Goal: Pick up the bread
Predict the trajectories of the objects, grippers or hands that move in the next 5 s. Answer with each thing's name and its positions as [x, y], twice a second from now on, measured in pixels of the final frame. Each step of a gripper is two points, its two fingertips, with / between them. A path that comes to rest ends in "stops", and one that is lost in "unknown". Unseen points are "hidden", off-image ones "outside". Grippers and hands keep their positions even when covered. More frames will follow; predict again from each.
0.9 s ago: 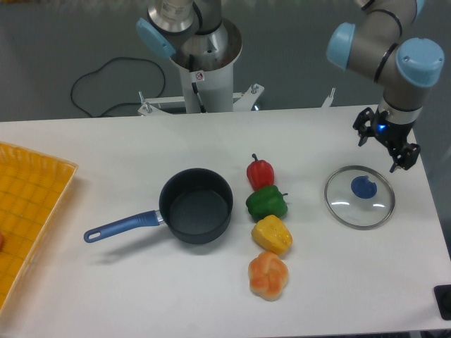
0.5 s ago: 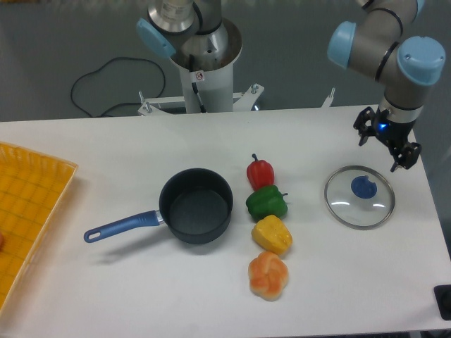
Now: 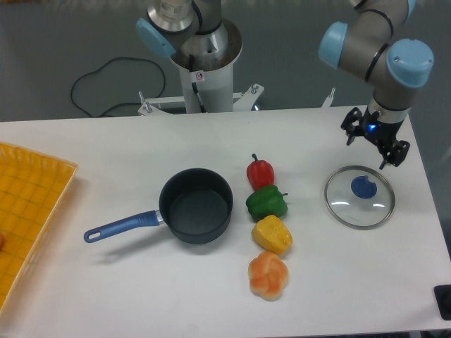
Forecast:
orange knotted bread roll: [268, 275] [268, 275] [268, 275] [268, 275] [268, 275] [268, 275] [268, 276] [270, 277] [279, 276] [284, 270] [289, 263]
gripper: [375, 167]/[345, 146] [366, 173]/[329, 160] [349, 207]/[311, 202] [333, 231]/[295, 231] [318, 247]/[280, 251] [313, 261]/[278, 265] [308, 266]/[274, 270] [305, 268]/[275, 272] [291, 272]/[290, 272] [291, 272]/[291, 272] [293, 266]/[293, 266]

